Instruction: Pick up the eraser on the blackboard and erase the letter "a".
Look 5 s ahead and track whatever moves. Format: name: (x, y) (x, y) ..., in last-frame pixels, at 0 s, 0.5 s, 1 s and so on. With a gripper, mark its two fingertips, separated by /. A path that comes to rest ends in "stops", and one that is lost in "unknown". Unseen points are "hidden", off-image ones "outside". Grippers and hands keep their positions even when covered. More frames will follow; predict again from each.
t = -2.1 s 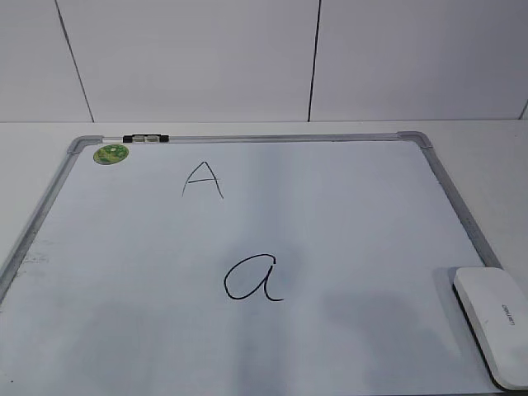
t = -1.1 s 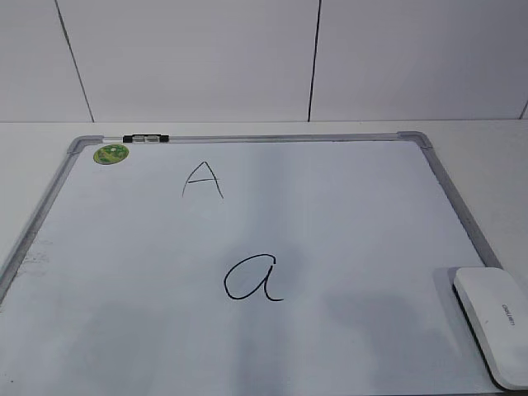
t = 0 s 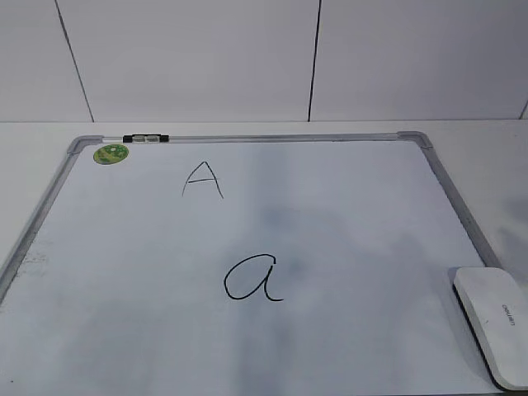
robot's right gripper: outside outside outside outside outside outside outside (515, 328)/outside (490, 327)/outside (477, 329)/outside (480, 328)/outside

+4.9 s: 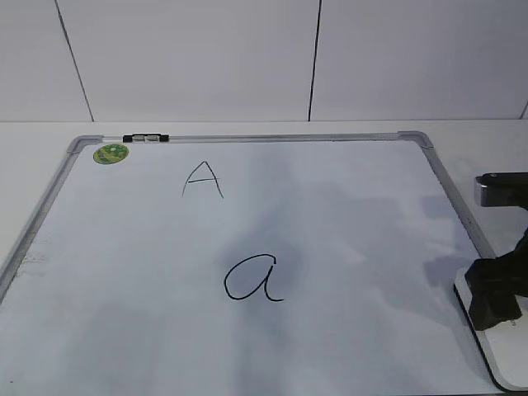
white eraser: (500, 327) (500, 327) (500, 326) (500, 323) (500, 321) (501, 300) (526, 272) hidden hidden hidden hidden
robot's right gripper: (480, 329)/outside (476, 335)/outside (469, 329)/(523, 323) (472, 330)/(521, 325) (472, 323)/(520, 318) (471, 303)/(521, 299) (518, 279)/outside outside outside stops

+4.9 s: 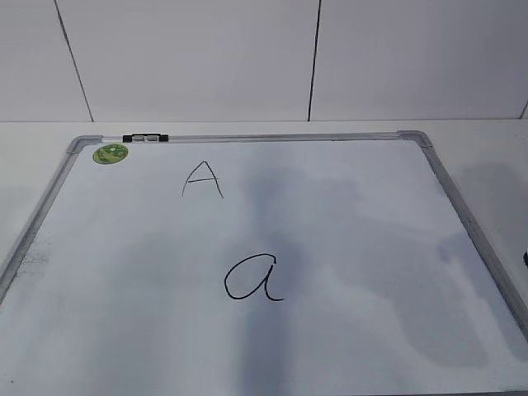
white eraser: hidden hidden hidden hidden hidden hidden hidden hidden (524, 291) (451, 265) (373, 258)
robot's left gripper: outside outside outside/(15, 218) (13, 218)/(41, 218) (21, 228)/(43, 228) (22, 239)/(41, 238) (30, 238)/(48, 236) (44, 242)/(45, 242) stops
robot's right gripper: outside outside outside outside outside outside outside outside outside (422, 263)/(471, 246) (333, 252)/(375, 233)

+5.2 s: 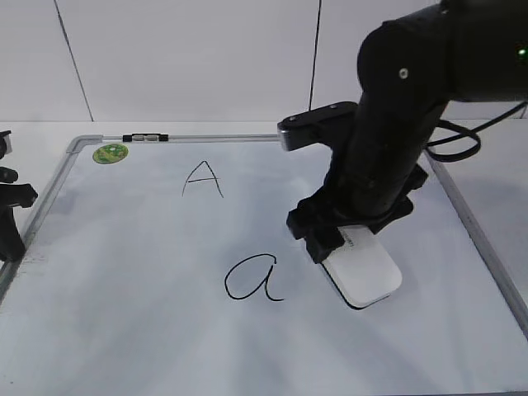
white eraser: (352, 260) (314, 278) (276, 296) (254, 304) (293, 271) (302, 265) (262, 299) (275, 294) (322, 263) (372, 229) (437, 207)
robot's right gripper: (317, 258)/(356, 237) (274, 269)/(310, 246) (237, 291)/(272, 266) (214, 322)/(247, 287) (258, 280)/(292, 254) (276, 267)/(309, 244) (213, 325)/(247, 289) (232, 305)/(266, 272) (288, 264)/(321, 240) (344, 229)/(379, 210) (413, 200)/(453, 189)

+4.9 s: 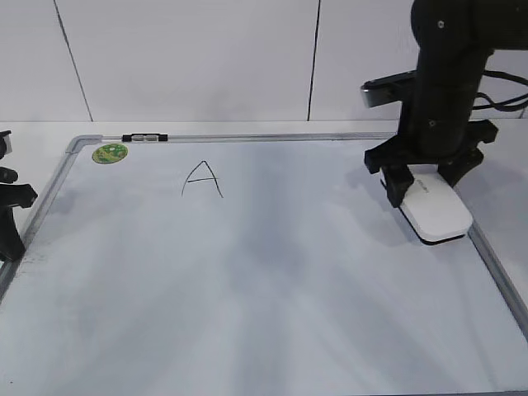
white eraser: (427, 205) (464, 211) (459, 214) (455, 216) (453, 218) stops
robot's left gripper: (42, 244)/(43, 243) (41, 244)/(44, 243) (41, 244)/(44, 243) (41, 244)/(44, 243) (41, 244)/(44, 243) (41, 244)/(44, 243) (41, 244)/(44, 243) (39, 240)/(44, 240) (10, 169)/(42, 168) outside/(13, 98) outside
robot's right gripper: (400, 202)/(439, 190) (432, 206)/(475, 200) (419, 211)/(461, 207) (426, 209)/(467, 206) (425, 219)/(466, 215) (425, 219)/(466, 215) (418, 210)/(469, 206) (418, 128)/(467, 123) (420, 110)/(468, 105) (458, 38)/(511, 34) outside

